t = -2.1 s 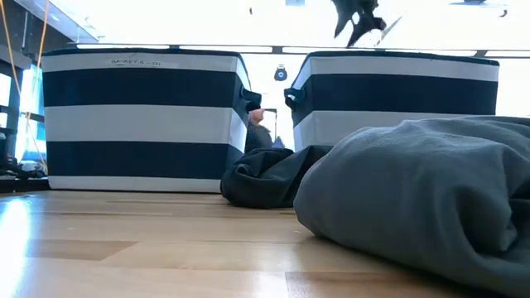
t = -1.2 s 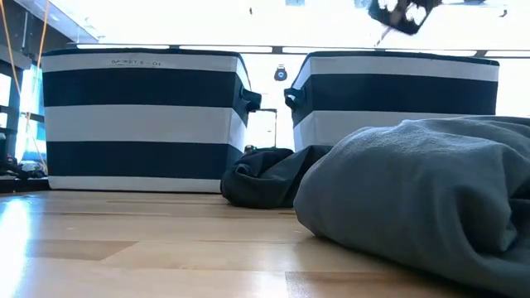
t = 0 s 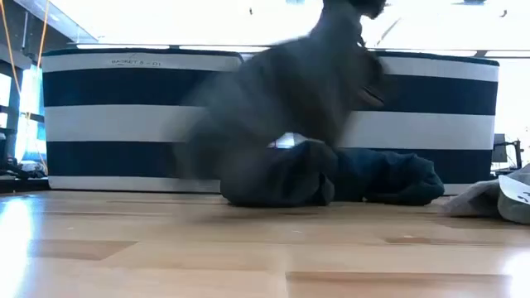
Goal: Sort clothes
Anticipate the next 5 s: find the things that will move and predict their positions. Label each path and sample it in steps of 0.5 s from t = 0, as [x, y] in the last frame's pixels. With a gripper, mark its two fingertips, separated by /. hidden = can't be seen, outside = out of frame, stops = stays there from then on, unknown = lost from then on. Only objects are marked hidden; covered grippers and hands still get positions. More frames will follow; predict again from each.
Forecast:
dark grey garment: [277, 112] [203, 2] hidden hidden hidden hidden hidden hidden hidden hidden hidden
navy garment: [383, 176] [383, 176] [383, 176] [383, 176] [383, 176] [383, 176] [383, 176] [384, 177] [389, 179] [337, 91] [286, 3]
left gripper: outside outside outside outside [170, 118]/[180, 115] [161, 114]/[184, 108] [176, 26]/[183, 10] outside outside outside outside
right gripper: [333, 29]/[340, 31] outside outside outside outside outside [408, 25]/[412, 34] [380, 141]/[385, 144] [399, 189]/[406, 190] outside outside

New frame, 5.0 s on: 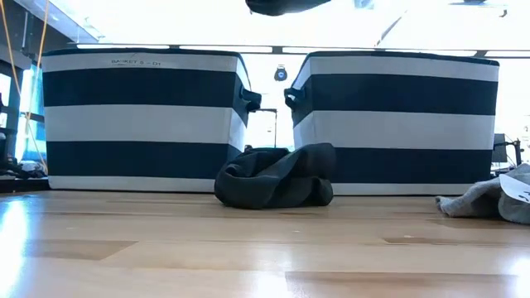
navy garment: [286, 3] hidden [229, 2] hidden hidden hidden hidden hidden hidden hidden hidden
light grey garment with tag: [507, 197] [507, 197] [507, 197] [507, 197] [507, 197] [507, 197] [507, 197] [507, 197] [507, 197] [456, 196] [388, 195]
left gripper: outside outside outside [159, 89]/[163, 88] [160, 108]/[169, 105] [167, 91]/[186, 84] [200, 30]/[205, 14] [208, 20]/[206, 2] [214, 23]/[214, 8] [221, 15]/[223, 12] [224, 10]/[227, 7]

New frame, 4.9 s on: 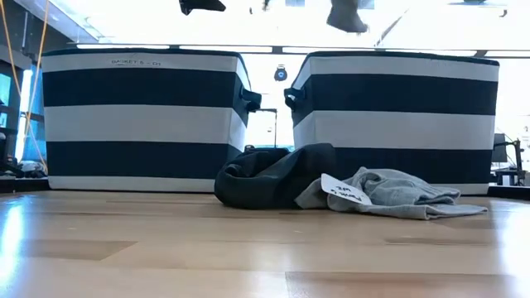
light grey garment with tag: [388, 195] [388, 195] [388, 195] [388, 195] [388, 195] [388, 195] [383, 159] [372, 71] hidden hidden hidden
left gripper: [224, 11]/[226, 7] [226, 7]/[228, 5] [229, 3]/[231, 2] [230, 1]/[232, 0] [230, 2]/[233, 0] outside outside outside outside outside outside
right gripper: outside outside outside [392, 109]/[402, 112] [385, 60]/[398, 62] [371, 78]/[377, 79] [374, 130]/[383, 134] [374, 46]/[381, 48] [378, 42]/[388, 45] [382, 59]/[396, 62] [387, 75]/[404, 79]

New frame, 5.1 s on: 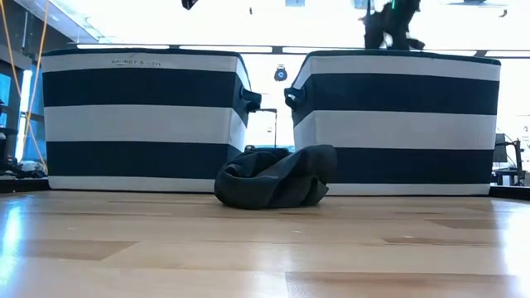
black garment: [276, 178] [279, 179] [281, 180] [292, 147] [278, 70] [320, 22] [321, 8] hidden [182, 48] hidden hidden
left gripper: outside outside outside outside outside outside outside outside [163, 47]/[168, 46] [166, 88]/[171, 87] [161, 81]/[171, 74]
right gripper: [388, 79]/[406, 83] [341, 123]/[355, 127] [294, 168]/[305, 171] [296, 115]/[301, 117] outside outside outside outside outside outside outside

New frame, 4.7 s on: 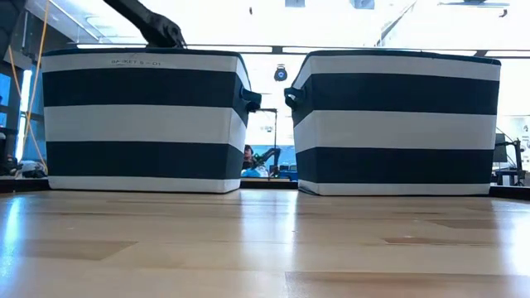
left gripper: [168, 116]/[173, 114] [157, 58]/[170, 47] outside outside outside outside [170, 60]/[174, 57] [157, 108]/[167, 104] [165, 73]/[181, 63] [171, 36]/[178, 21] outside
right gripper: outside outside outside outside outside outside outside [346, 60]/[365, 68] [367, 97]/[389, 101] [358, 89]/[378, 96] outside

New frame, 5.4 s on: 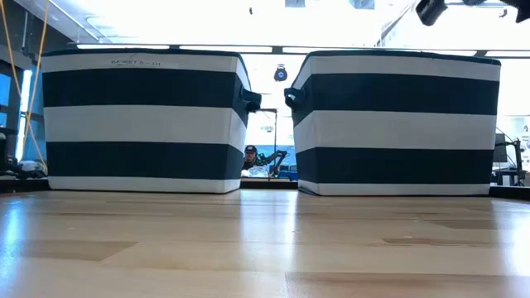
left gripper: outside outside outside outside outside [138, 50]/[128, 31] [132, 64]/[129, 57] [130, 68]/[129, 63] [130, 68]/[129, 63] [134, 69]/[133, 64] [135, 69]/[134, 65]
right gripper: outside outside [436, 25]/[428, 35] [433, 34]/[427, 42] [431, 42]/[426, 50] [431, 59]/[426, 67] [431, 66]/[426, 74] [425, 72]/[424, 76] [424, 77]/[424, 80] stops

